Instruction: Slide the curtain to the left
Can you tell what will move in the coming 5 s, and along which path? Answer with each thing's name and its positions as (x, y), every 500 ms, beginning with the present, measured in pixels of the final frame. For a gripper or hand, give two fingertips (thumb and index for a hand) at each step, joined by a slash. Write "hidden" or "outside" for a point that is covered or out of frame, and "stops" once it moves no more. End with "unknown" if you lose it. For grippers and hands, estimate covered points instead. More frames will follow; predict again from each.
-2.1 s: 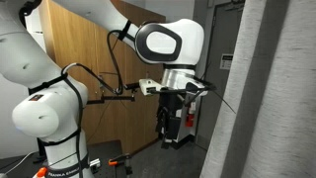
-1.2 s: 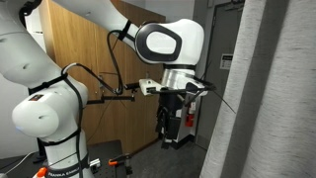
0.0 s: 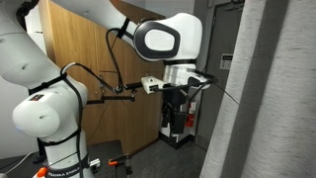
black robot gripper: (172, 143)/(165, 133) (190, 125)/(177, 112) (205, 101)/(190, 90) (211, 80)/(194, 72) (216, 69)/(198, 61) (228, 60)/(209, 53) (240, 49)/(220, 42) (250, 29)/(230, 25) (258, 17)/(240, 15) (263, 17)/(250, 16) (262, 18)/(254, 17)

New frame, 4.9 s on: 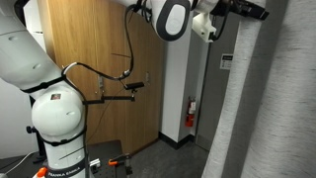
grey curtain: (271, 94) (266, 93) (256, 92) (245, 92) (238, 92) (233, 91) (230, 90) (229, 90) stops
black robot gripper: (266, 17)/(258, 17) (249, 21)/(243, 19) (221, 22)/(217, 21) (197, 20)/(194, 19) (182, 16)/(179, 14) (171, 10)/(168, 9) (162, 6)/(159, 5) (159, 3)/(157, 2) (158, 6)/(155, 6) (152, 18)/(150, 16) (152, 17)/(149, 16)
human hand: outside outside outside outside outside outside (3, 122)/(12, 123) (7, 113)/(22, 112) (6, 107)/(20, 107) (6, 103)/(19, 105) (7, 102)/(20, 103)

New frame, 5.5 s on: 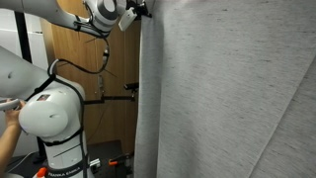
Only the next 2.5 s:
human hand: (9, 100)/(21, 101) (10, 104)/(22, 102) (13, 106)/(24, 104) (11, 103)/(24, 101) (9, 100)/(23, 101) (8, 101)/(23, 102)

